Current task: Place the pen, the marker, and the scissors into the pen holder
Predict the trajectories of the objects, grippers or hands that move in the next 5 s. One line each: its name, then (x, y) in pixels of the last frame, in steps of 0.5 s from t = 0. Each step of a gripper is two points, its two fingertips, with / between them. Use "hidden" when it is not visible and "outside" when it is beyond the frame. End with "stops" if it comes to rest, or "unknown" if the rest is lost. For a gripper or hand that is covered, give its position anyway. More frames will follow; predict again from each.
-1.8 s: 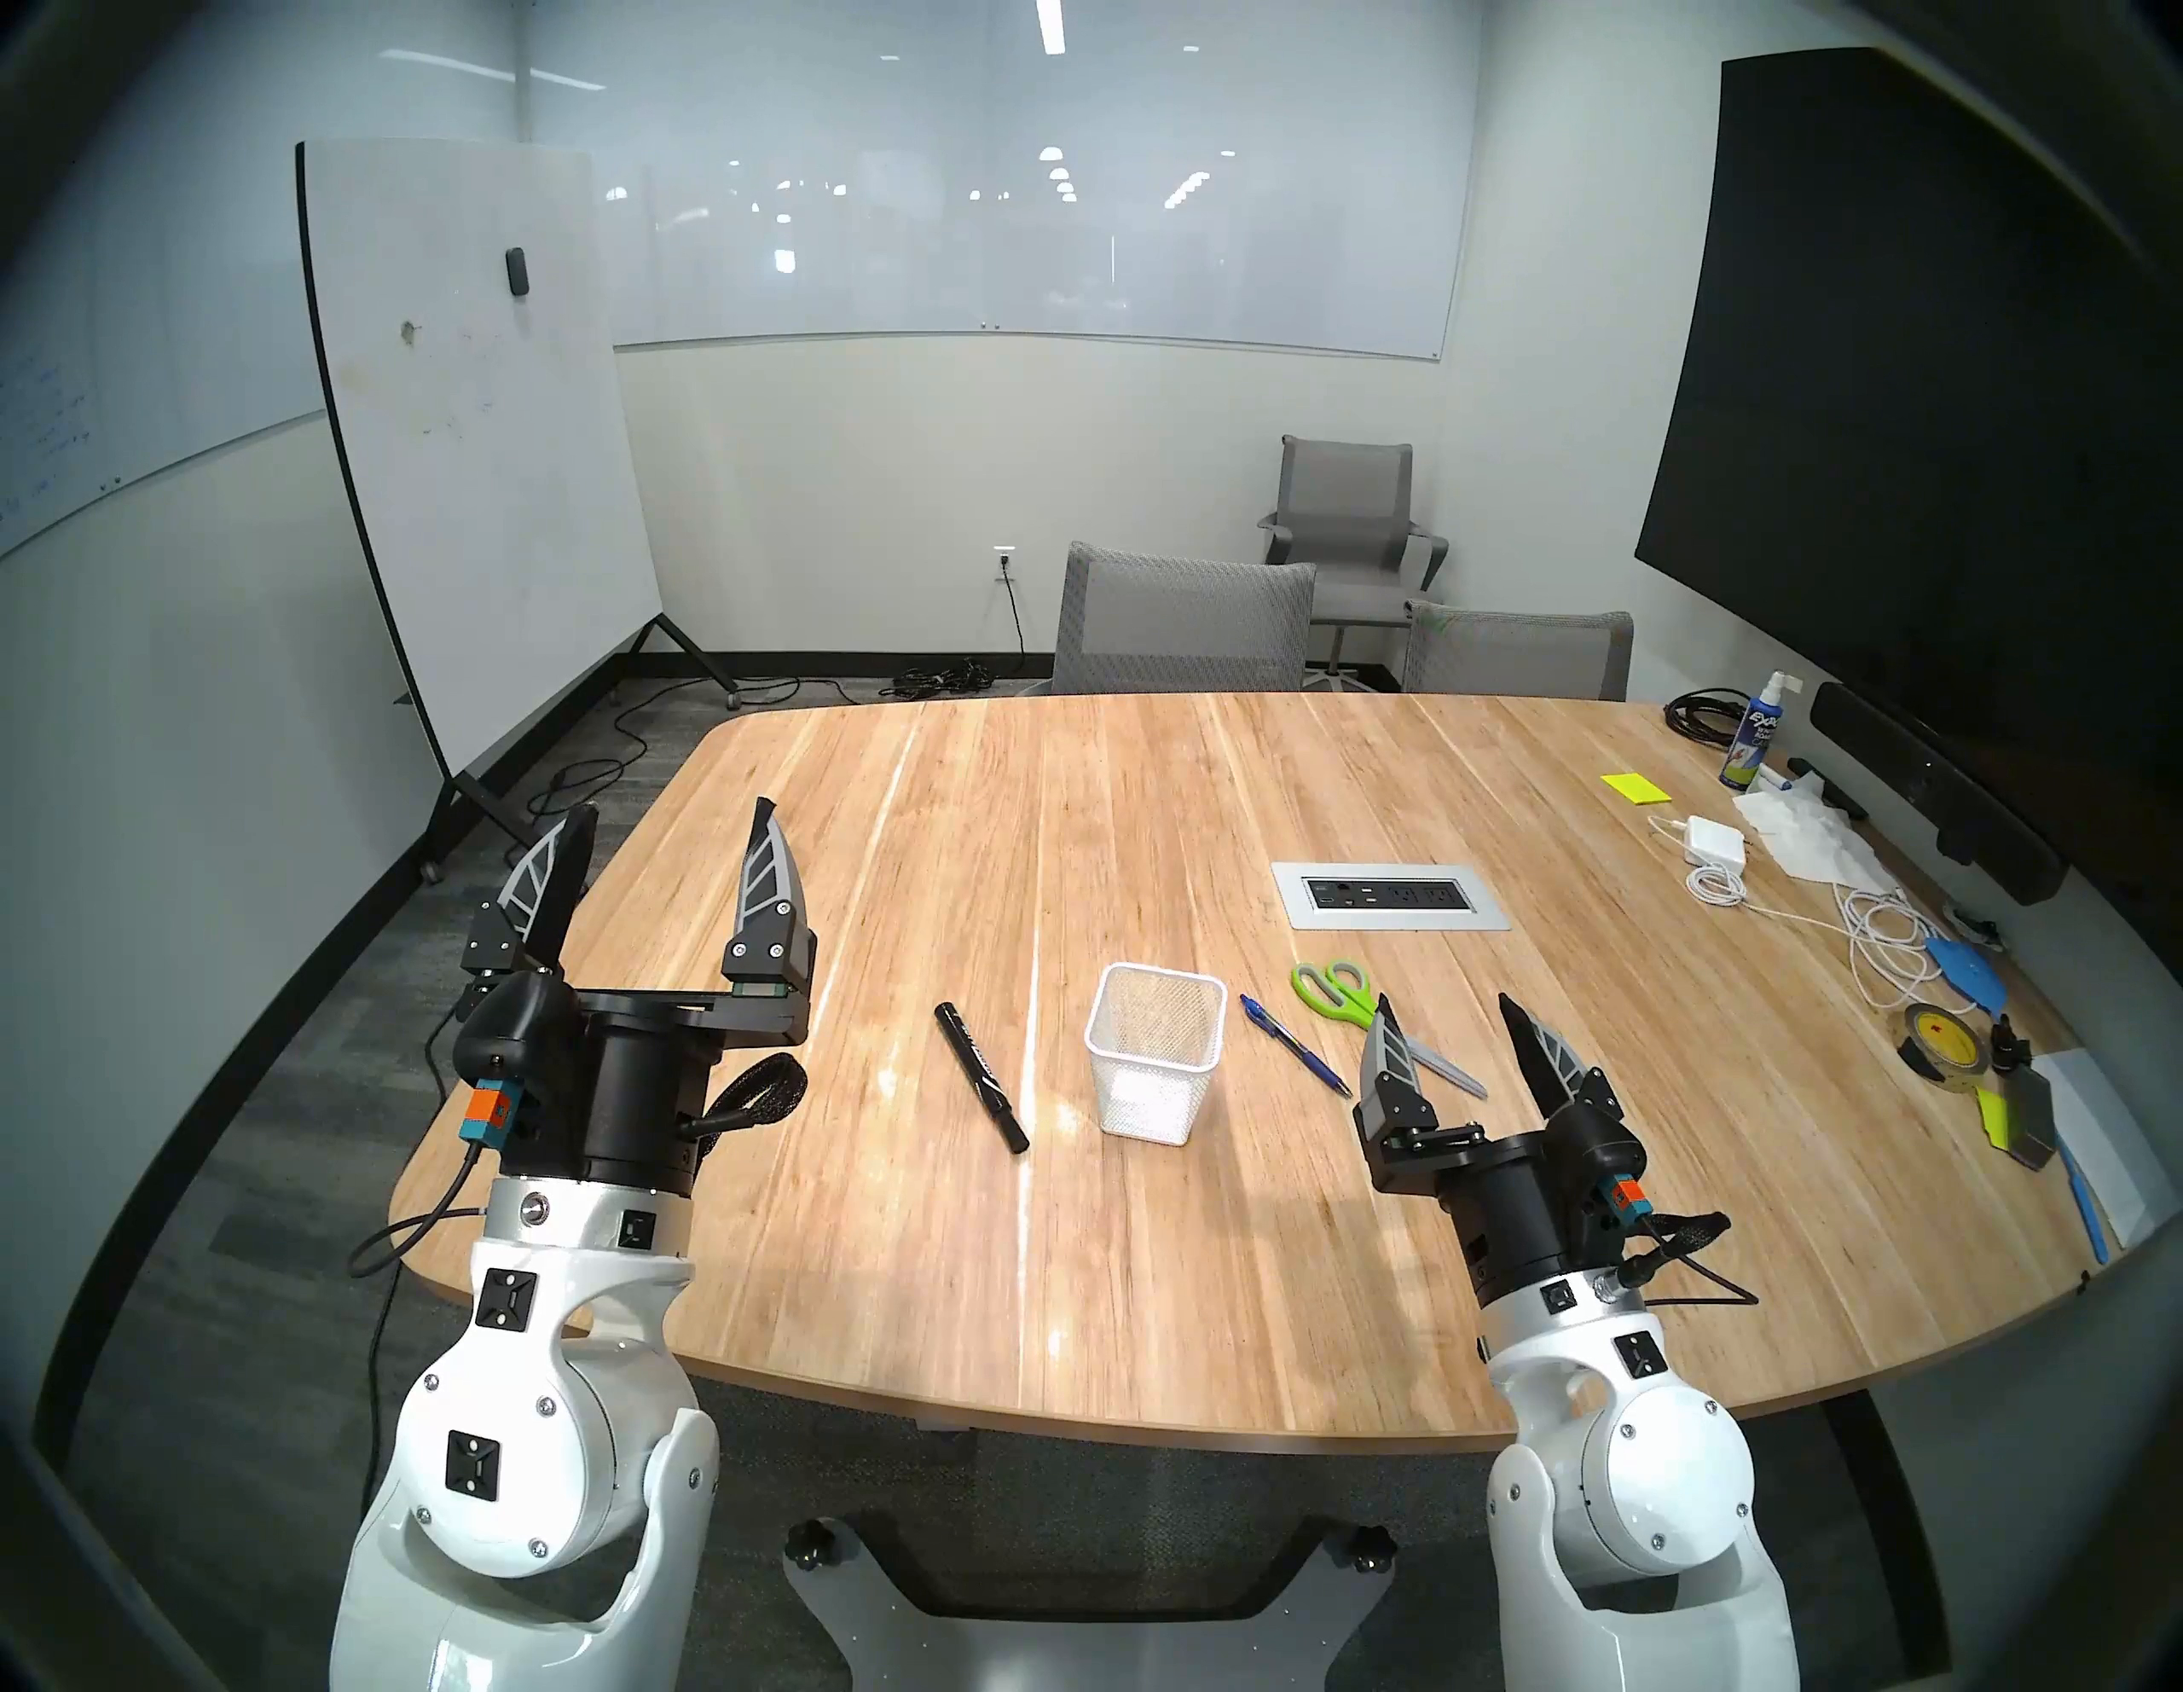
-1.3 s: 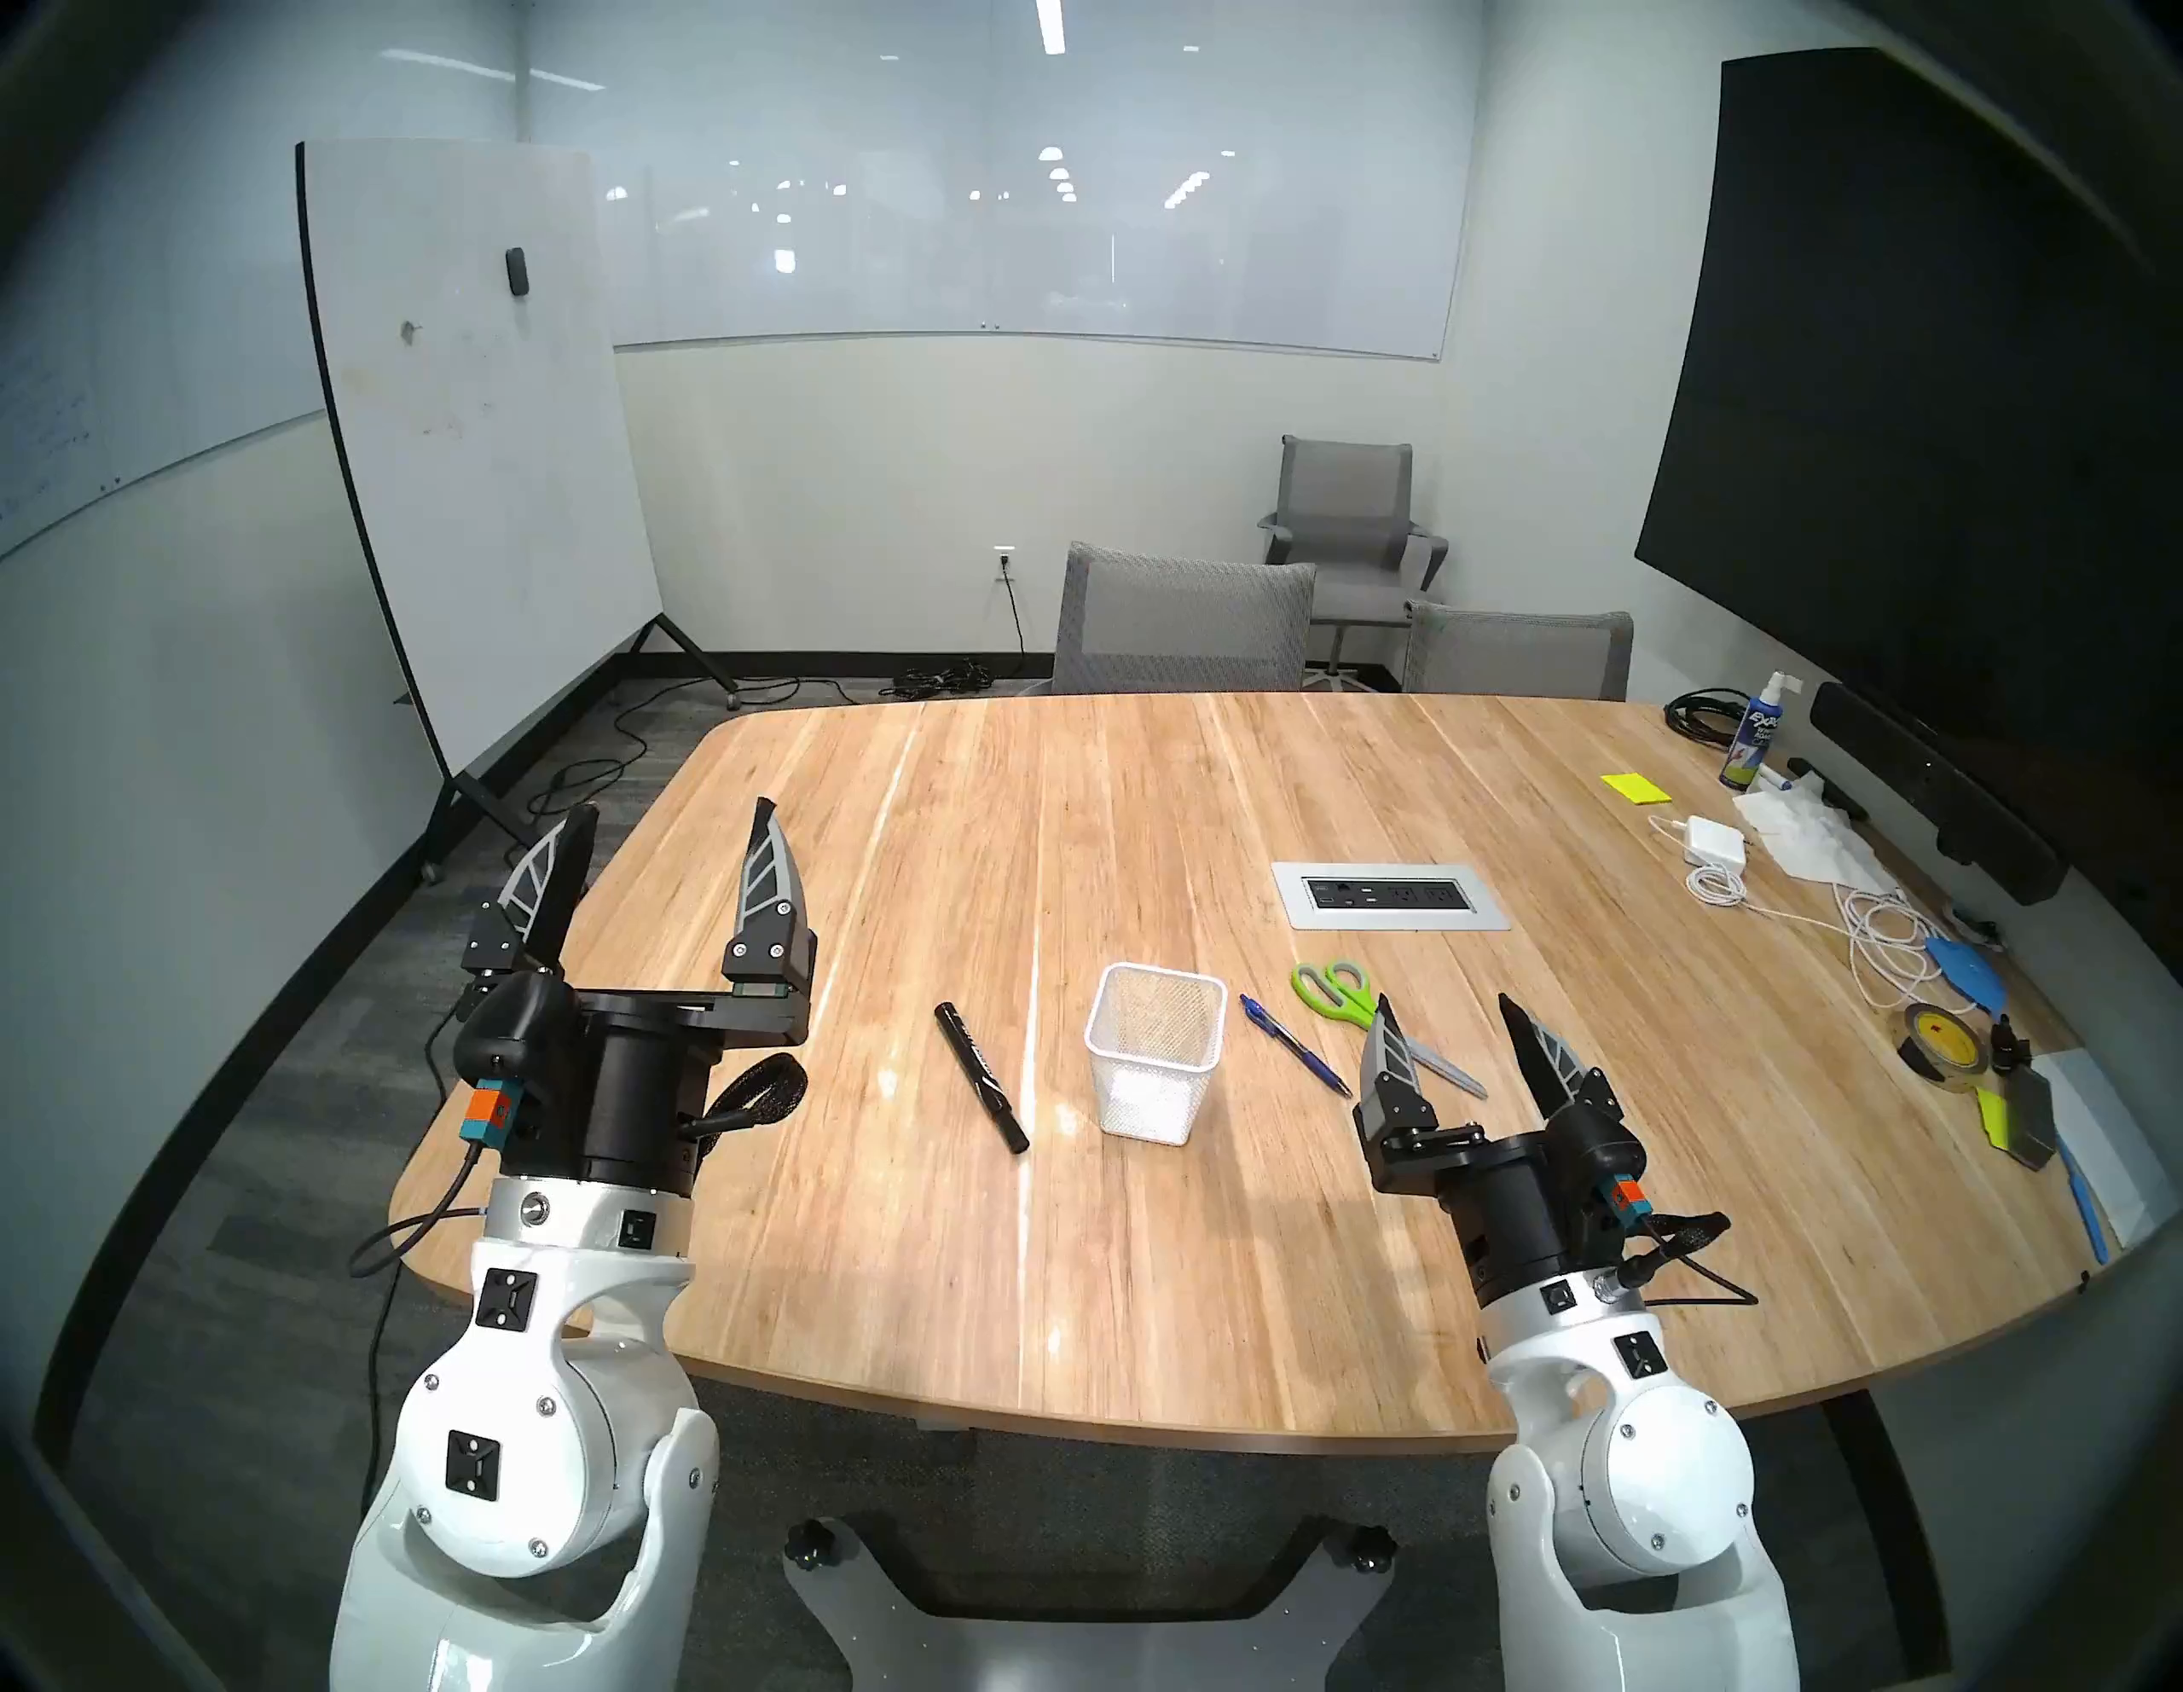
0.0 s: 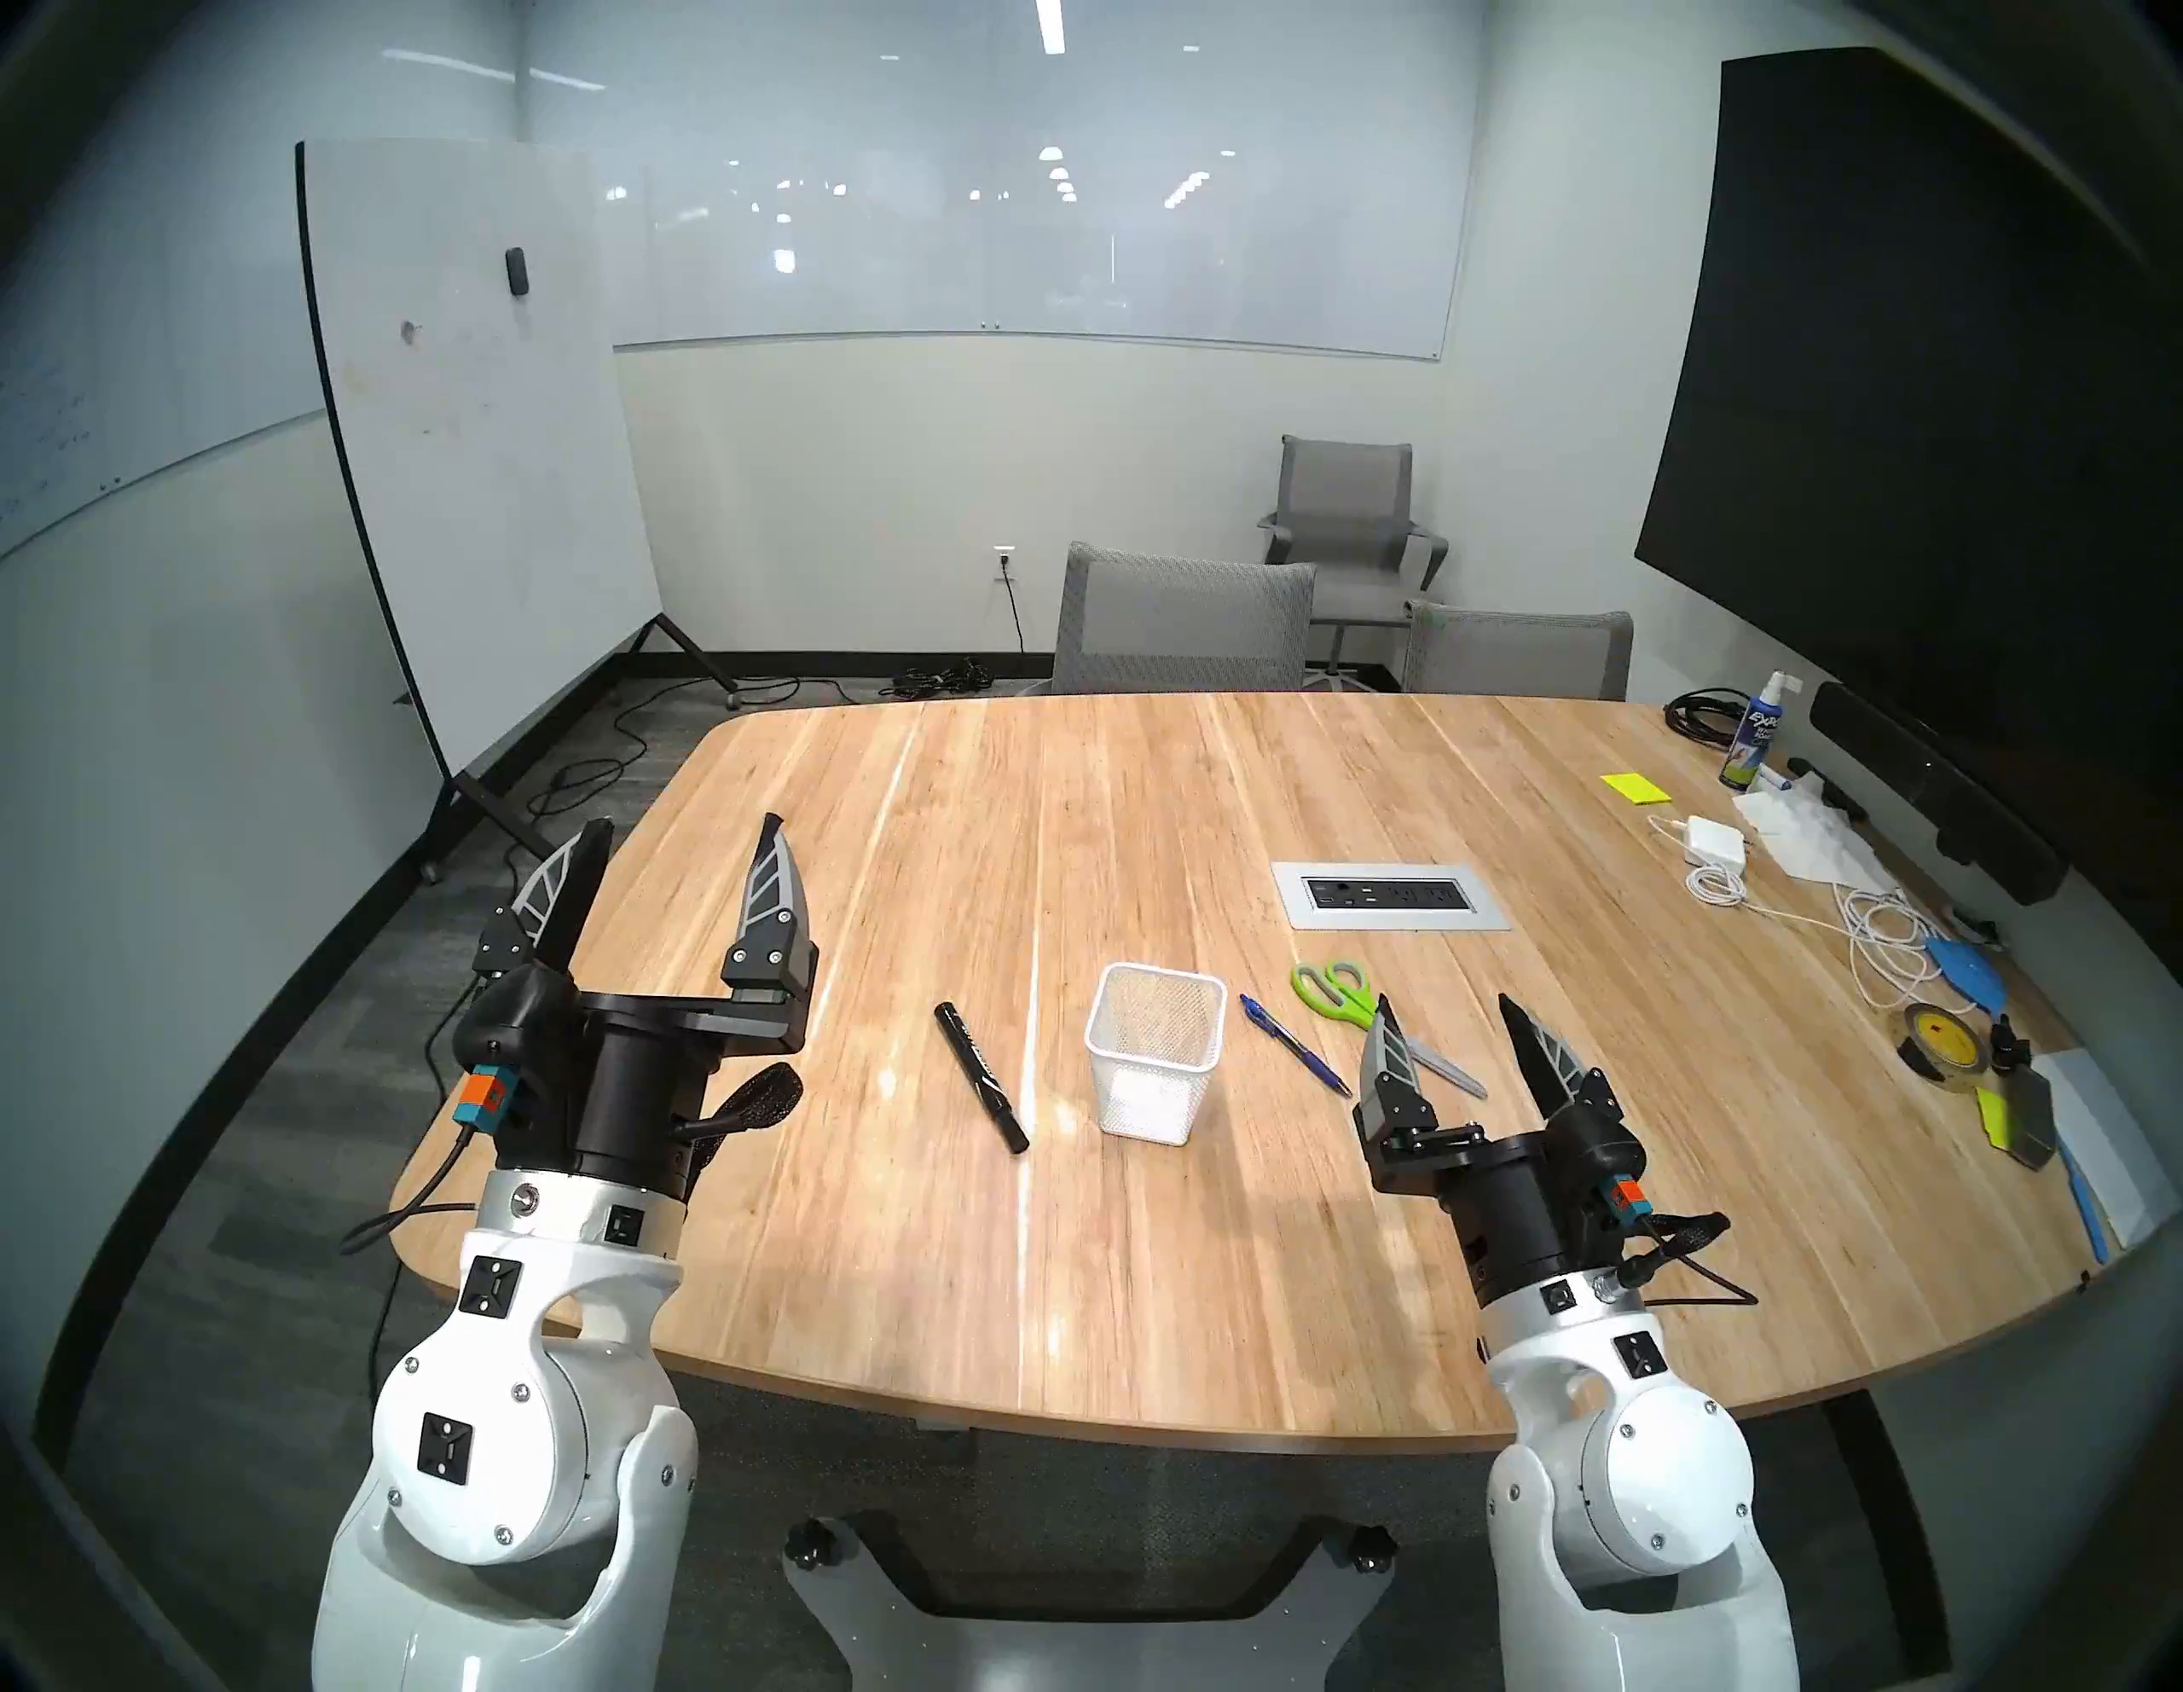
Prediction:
robot's left gripper: (614, 814)/(766, 812) (629, 823)/(776, 821) (640, 829)/(782, 825) (658, 859)/(791, 853) (674, 874)/(800, 864) (685, 887)/(804, 871) (700, 888)/(818, 880) (717, 900)/(831, 893) (723, 922)/(833, 909) (721, 901)/(831, 886) (723, 881)/(835, 871)

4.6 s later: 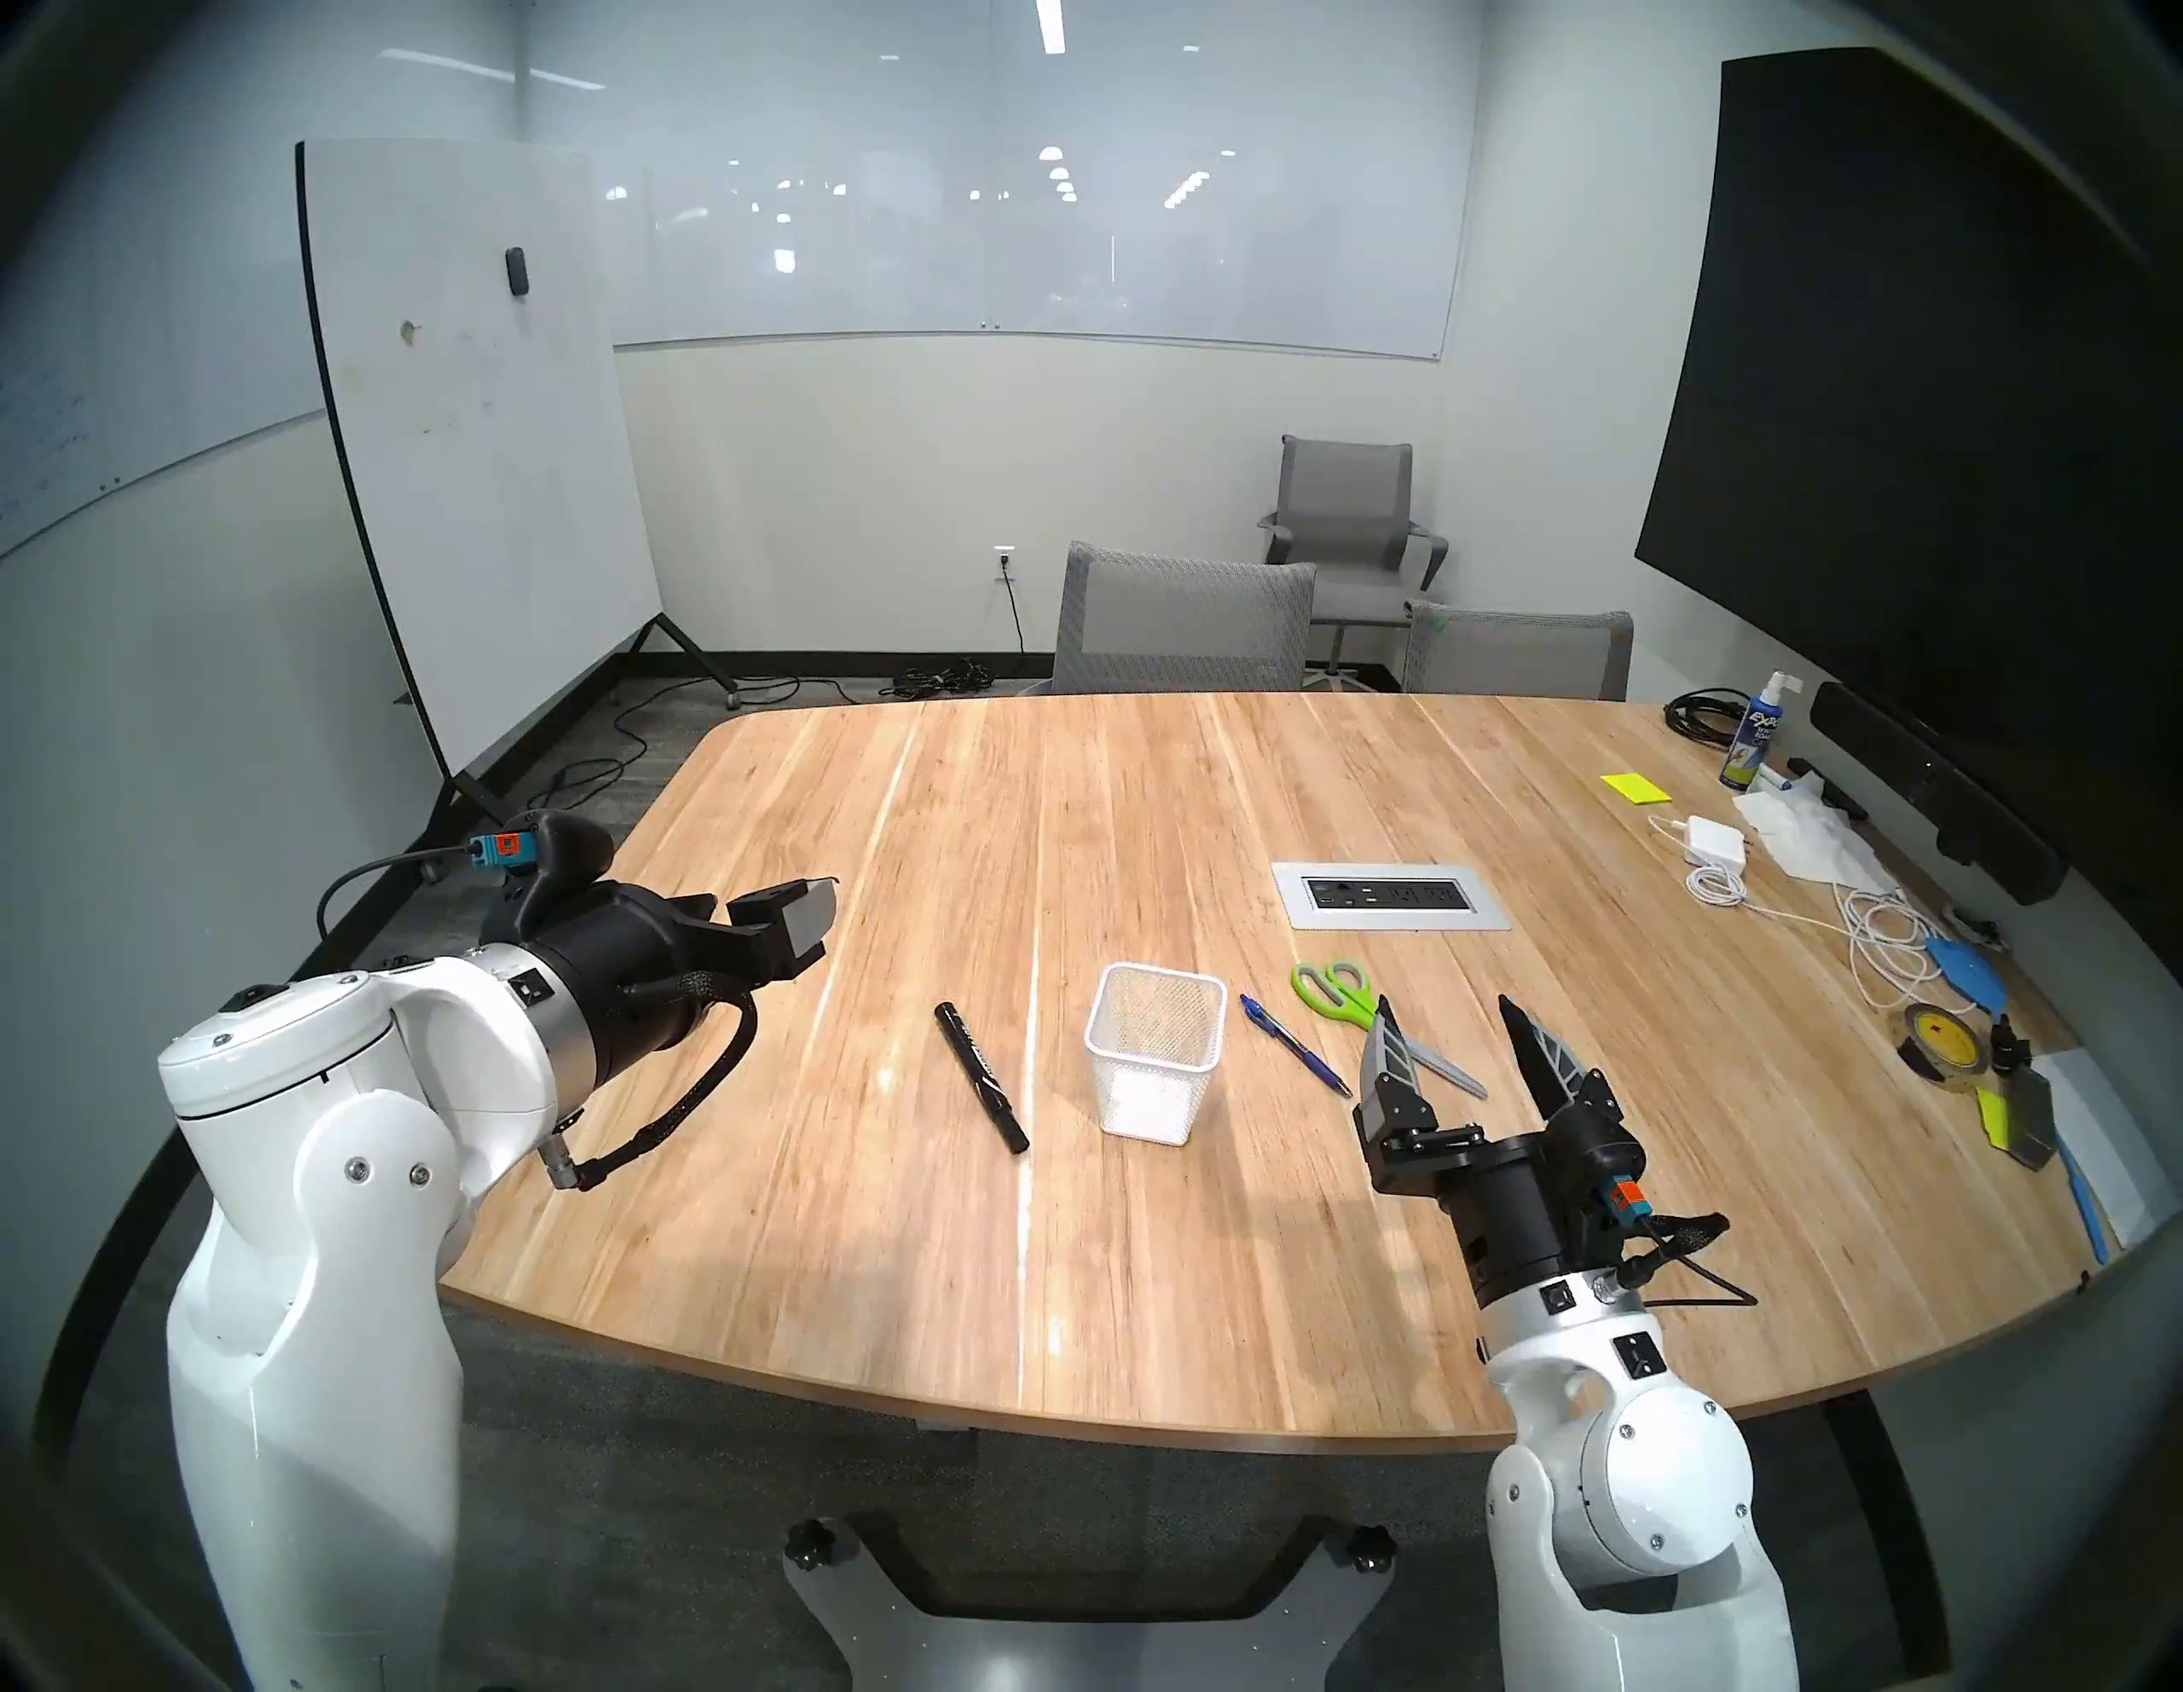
robot's left gripper: (720, 897)/(830, 881) (725, 879)/(837, 870) (725, 877)/(837, 870) (723, 877)/(834, 870) (724, 879)/(836, 871) (771, 939)/(881, 933) (796, 1013)/(907, 1010) (851, 1064)/(963, 1063) (868, 1119)/(976, 1113) (900, 1136)/(1005, 1126) (911, 1128)/(1014, 1116)

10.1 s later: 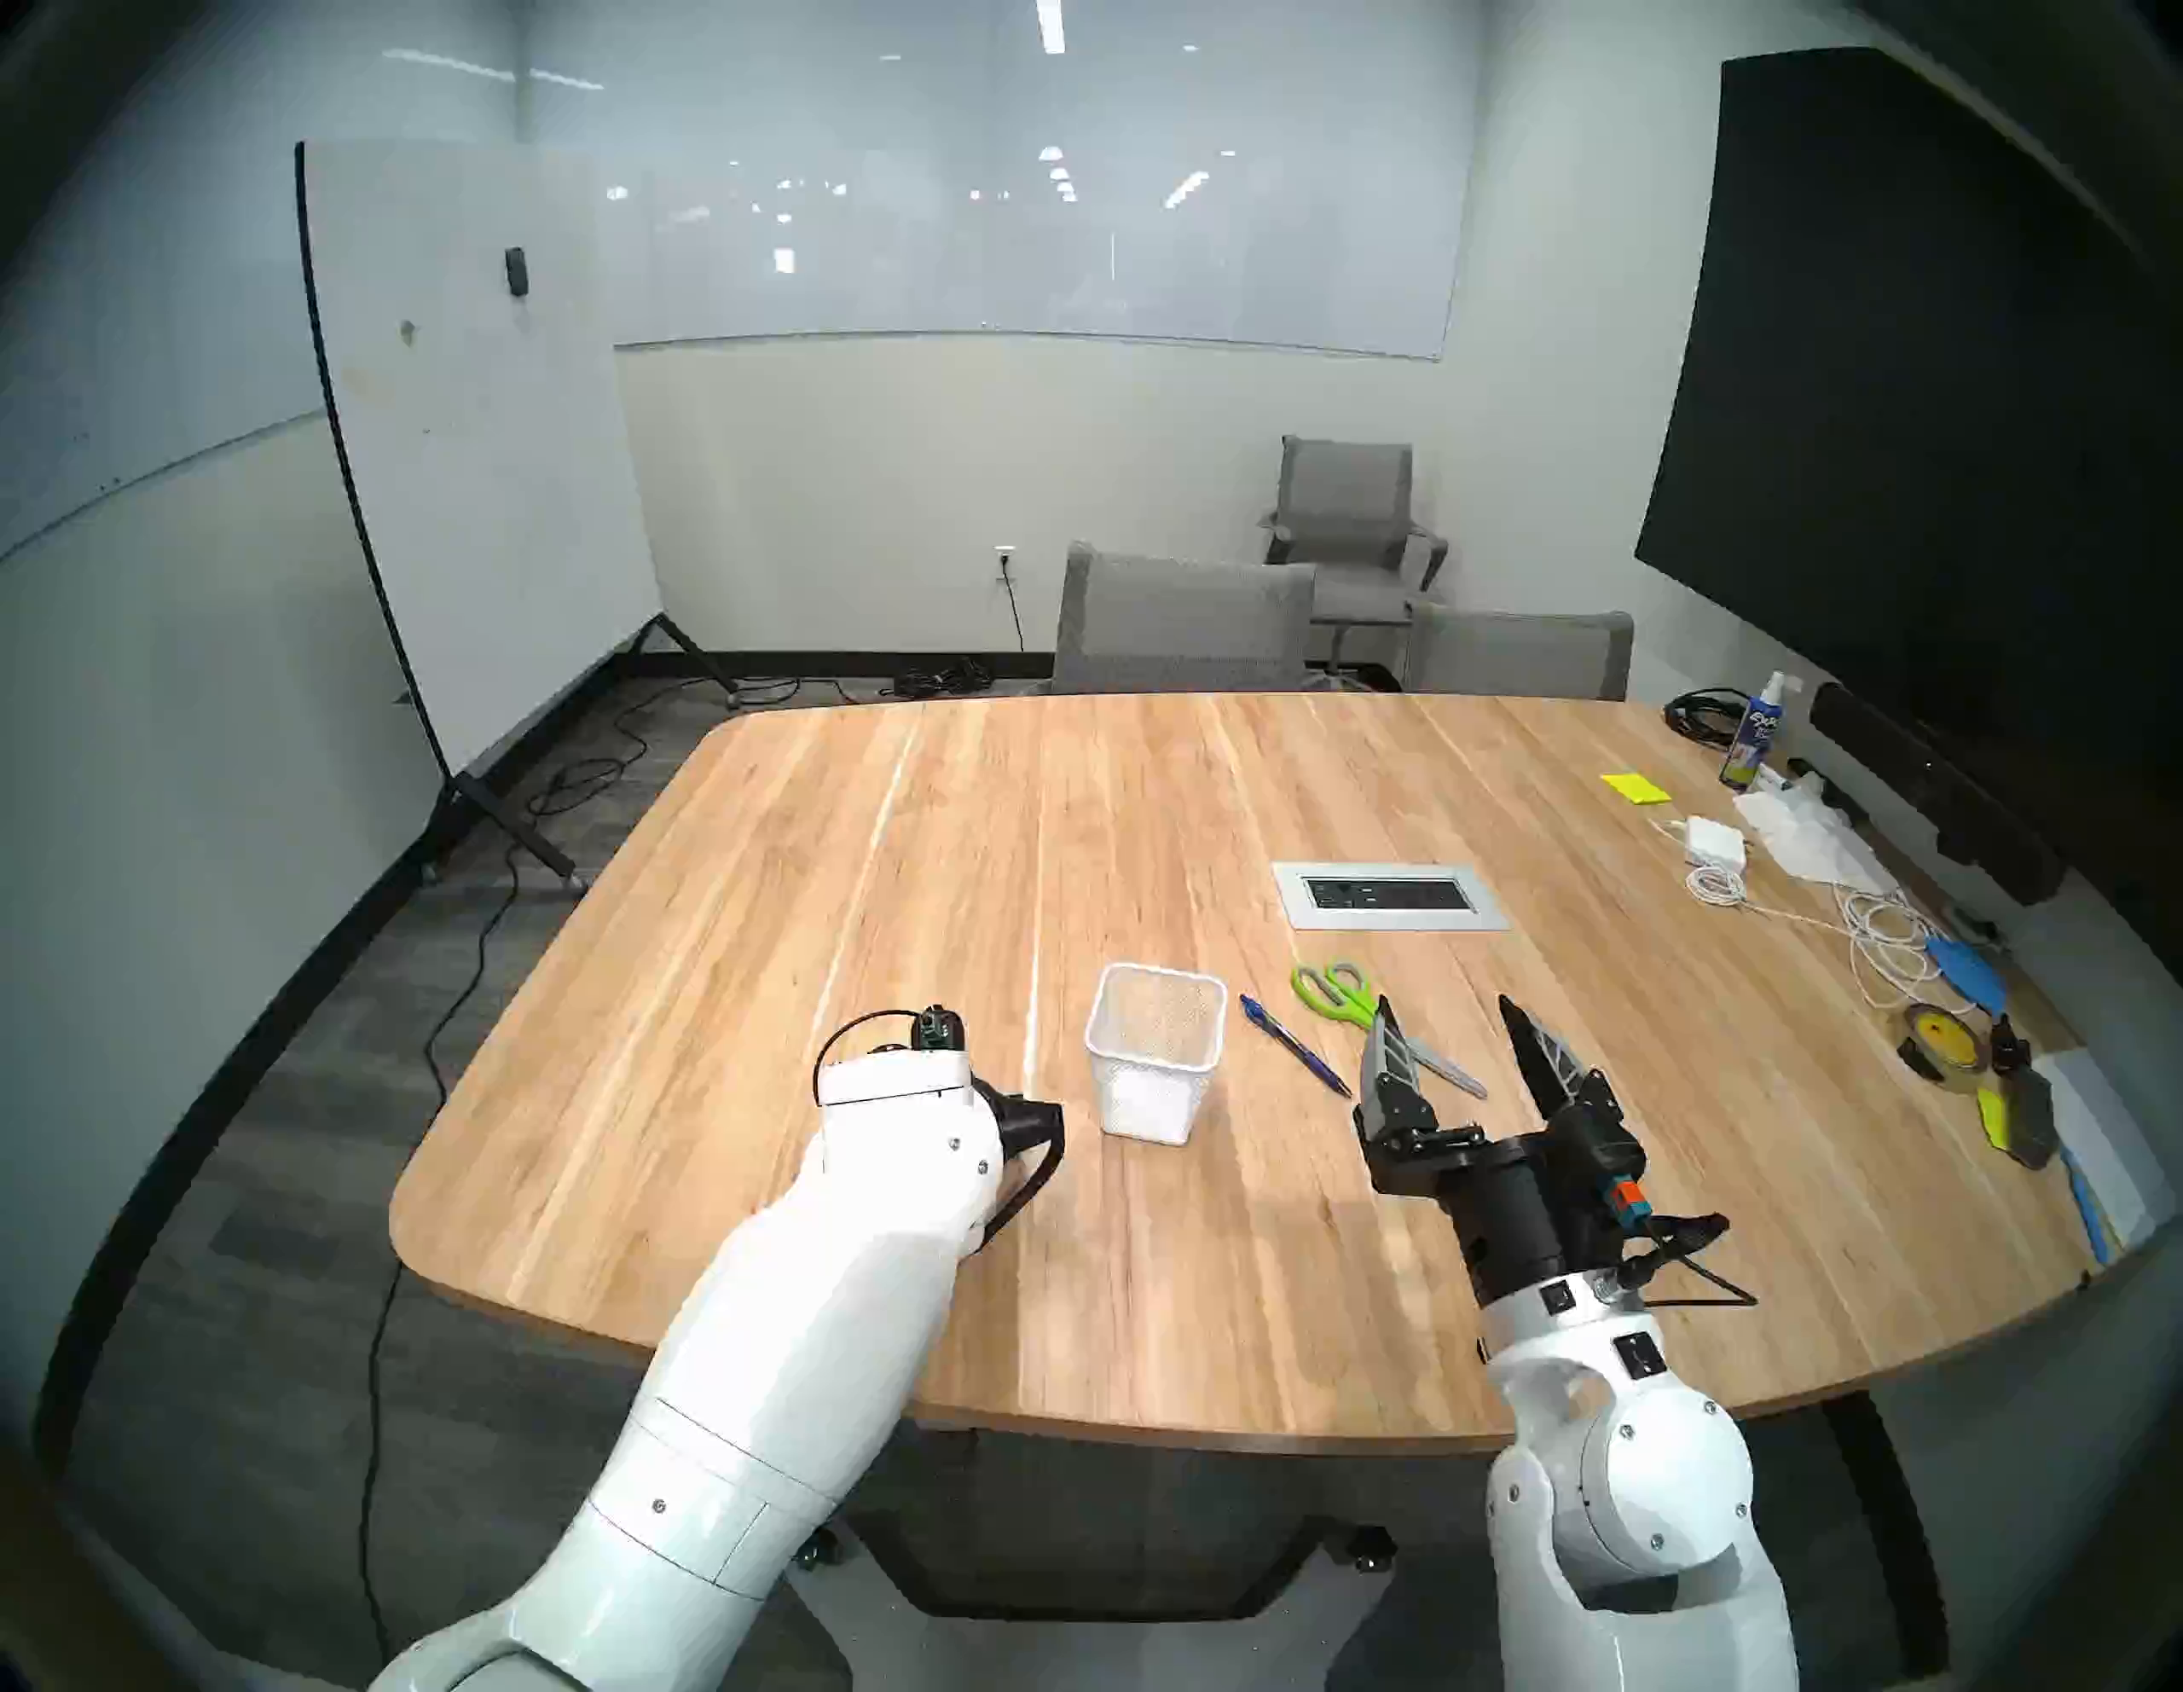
black marker: (979, 1078) (983, 1074) (977, 1072) (955, 1075) (935, 1083) (922, 1075) (915, 1051) (912, 1031) (914, 1017) (914, 1000) (912, 987)
robot's left gripper: (940, 1123)/(1020, 1112) (975, 1120)/(1004, 1116) (976, 1120)/(998, 1118) (953, 1120)/(972, 1117) (931, 1127)/(950, 1125) (912, 1117)/(931, 1115) (909, 1083)/(928, 1082) (900, 1083)/(919, 1081) (903, 1075)/(922, 1074) (900, 1063)/(920, 1063) (896, 1044)/(915, 1044)

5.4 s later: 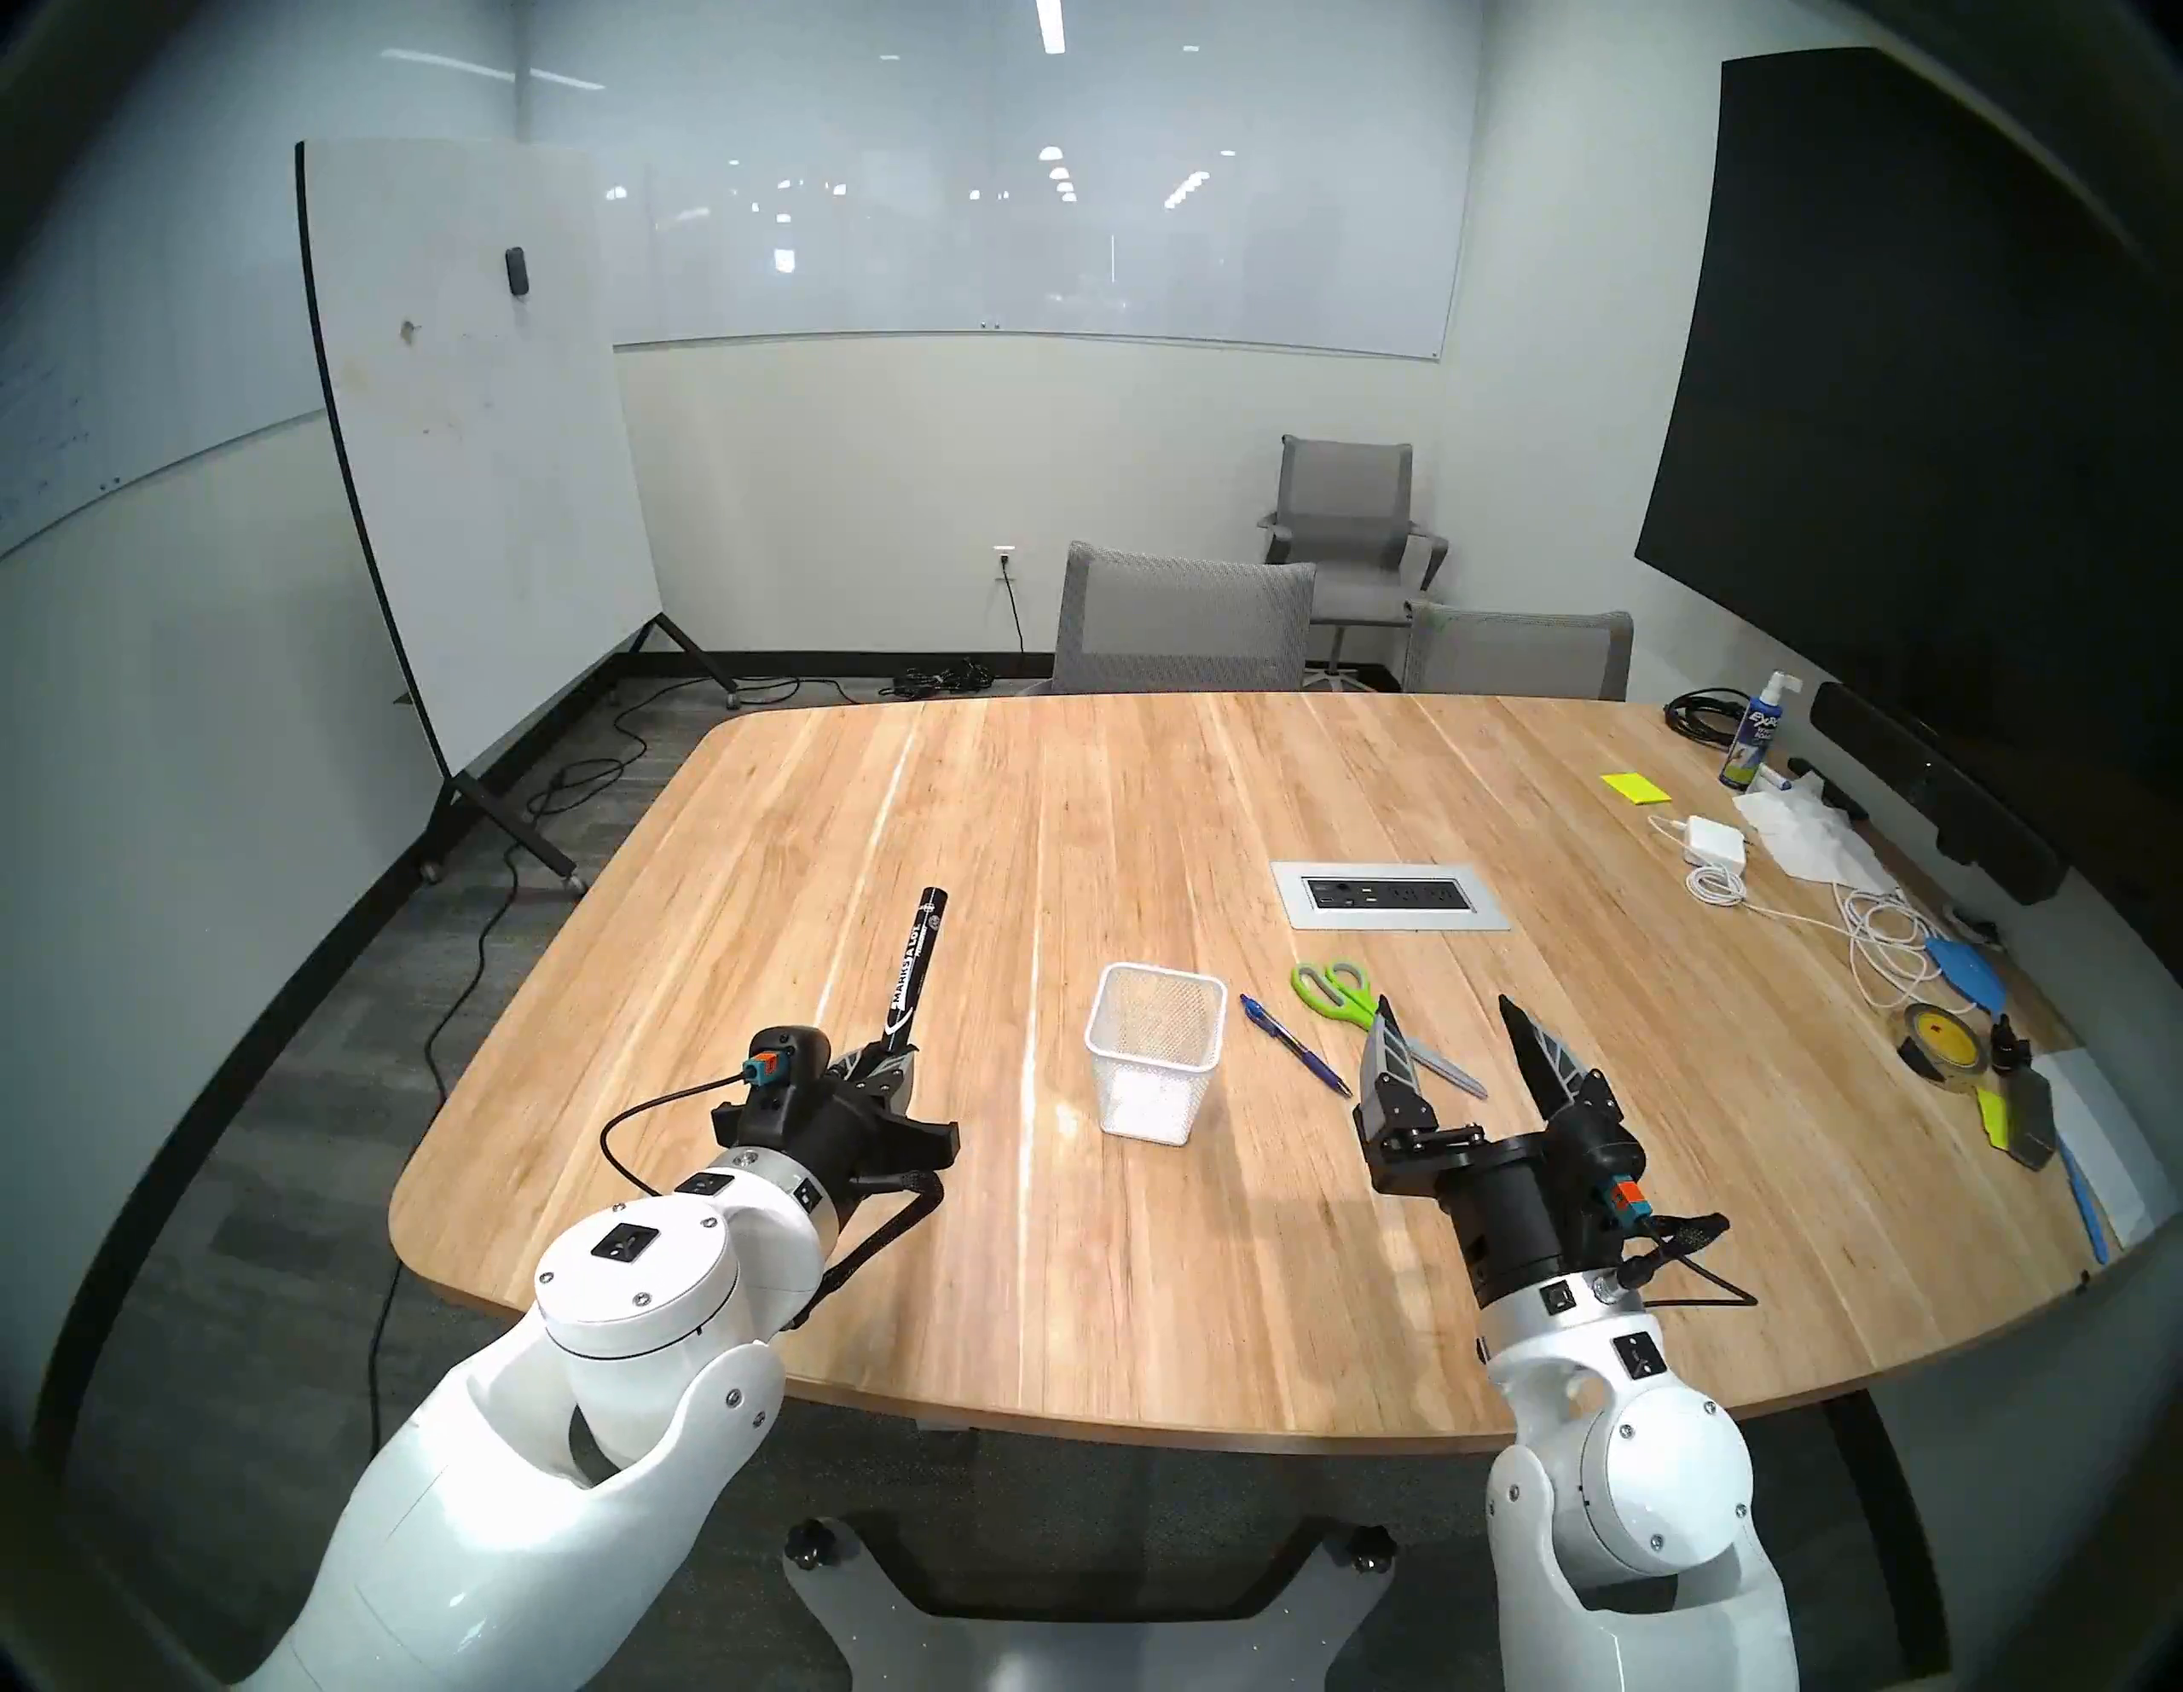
black marker: (911, 976) (907, 976) (907, 982) (916, 980) (926, 971) (933, 958) (940, 952) (950, 952) (957, 954) (984, 955) (1004, 950)
robot's left gripper: (893, 1046)/(913, 1047) (887, 1047)/(906, 1048) (885, 1055)/(903, 1057) (892, 1058)/(911, 1060) (903, 1050)/(921, 1053) (909, 1038)/(928, 1041) (918, 1032)/(936, 1035) (924, 1031)/(942, 1036) (931, 1034)/(948, 1040) (944, 1030)/(961, 1037) (979, 1034)/(996, 1041)

